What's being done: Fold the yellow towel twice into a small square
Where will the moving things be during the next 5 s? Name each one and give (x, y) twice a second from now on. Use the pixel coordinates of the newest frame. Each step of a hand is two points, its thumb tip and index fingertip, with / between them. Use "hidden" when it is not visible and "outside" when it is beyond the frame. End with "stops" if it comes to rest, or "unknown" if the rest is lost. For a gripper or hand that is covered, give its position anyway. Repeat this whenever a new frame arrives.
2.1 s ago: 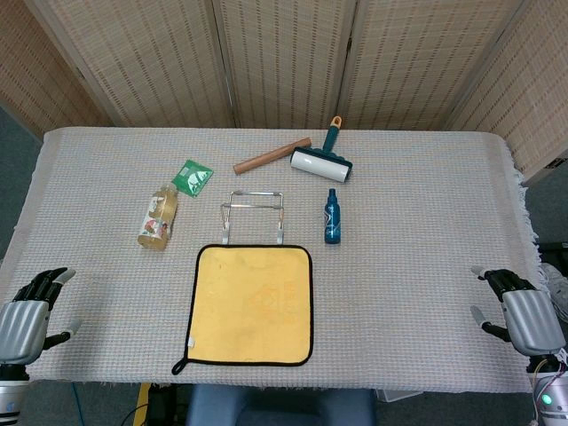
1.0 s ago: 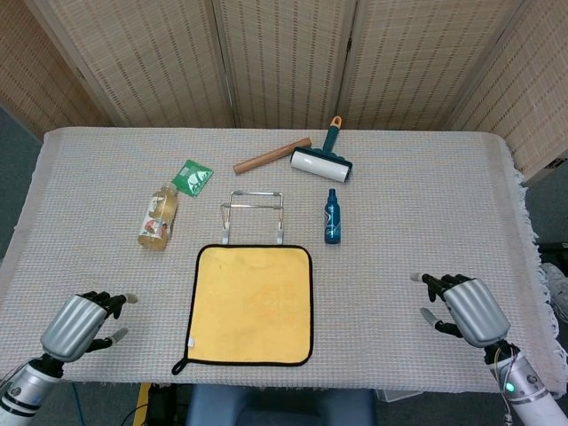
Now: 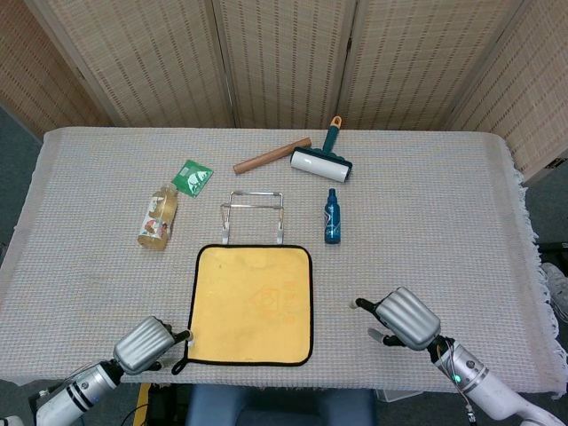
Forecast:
yellow and dark grey towel: (251, 305) (251, 305) (252, 305) (252, 305) (252, 305) (252, 305) (252, 305) (251, 305) (250, 294) (249, 280) (249, 277)
left hand: (173, 359)/(192, 338) (182, 356)/(197, 339) (191, 353)/(203, 342) (197, 350)/(206, 343) (197, 349)/(205, 342) (196, 348)/(204, 342) (195, 348)/(202, 342) (192, 346)/(199, 339) (188, 329)/(194, 316) (186, 302)/(189, 284) (190, 283)/(193, 264)
right hand: (369, 330)/(352, 305) (369, 332)/(353, 307) (368, 335)/(352, 310) (358, 348)/(339, 326) (334, 361)/(314, 342) (317, 362)/(299, 347) (306, 358)/(294, 349) (298, 352)/(290, 345) (296, 329)/(290, 322) (296, 303)/(290, 295) (293, 287)/(287, 278)

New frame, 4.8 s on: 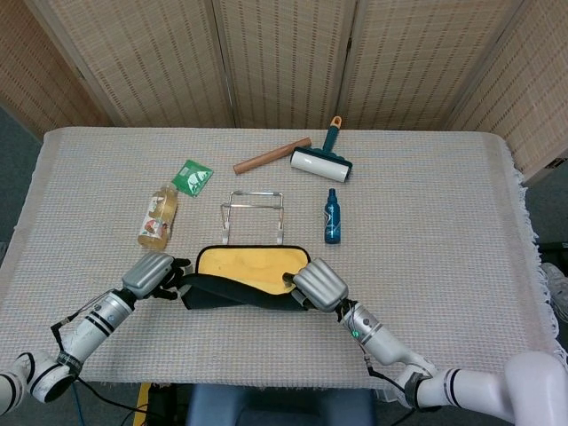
yellow and dark grey towel: (248, 278) (249, 275) (250, 274) (250, 273) (250, 273) (250, 272) (250, 272) (250, 272) (250, 271) (246, 269) (263, 250)
left hand: (187, 288)/(190, 269) (195, 276)/(199, 258) (198, 266)/(202, 248) (191, 263)/(201, 231) (184, 260)/(194, 216) (180, 261)/(186, 216) (174, 267)/(181, 221) (171, 270)/(177, 224) (167, 269)/(173, 224) (162, 268)/(167, 223) (158, 269)/(165, 223)
right hand: (294, 292)/(288, 284) (293, 279)/(286, 270) (293, 270)/(287, 261) (294, 265)/(288, 256) (295, 260)/(287, 249) (299, 258)/(283, 236) (309, 265)/(297, 254) (299, 269)/(291, 262) (295, 267)/(287, 260) (287, 258)/(279, 250) (284, 232)/(275, 223)

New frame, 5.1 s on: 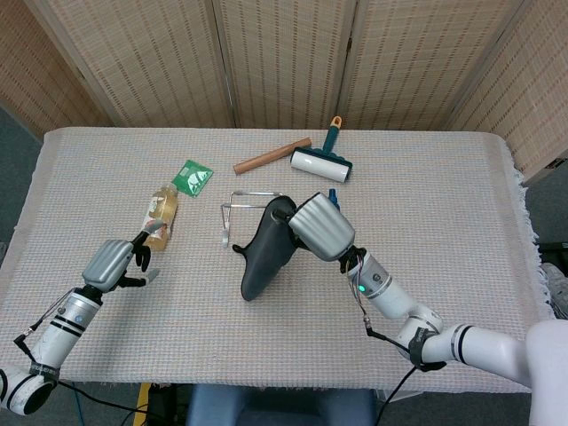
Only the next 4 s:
yellow and dark grey towel: (268, 246) (284, 229) (262, 218) (249, 208) (248, 210) (245, 224) stops
left hand: (158, 270)/(164, 223) (159, 272)/(165, 225) (151, 275)/(156, 229) (145, 277)/(150, 231) (142, 279)/(145, 234) (142, 280)/(145, 234) (142, 275)/(145, 229) (131, 268)/(133, 220) (113, 266)/(112, 218)
right hand: (283, 226)/(274, 217) (286, 203)/(277, 194) (268, 182)/(260, 172) (256, 166)/(248, 155) (253, 160)/(242, 142) (255, 158)/(232, 119) (280, 169)/(257, 131) (338, 198)/(320, 163) (400, 232)/(388, 199)

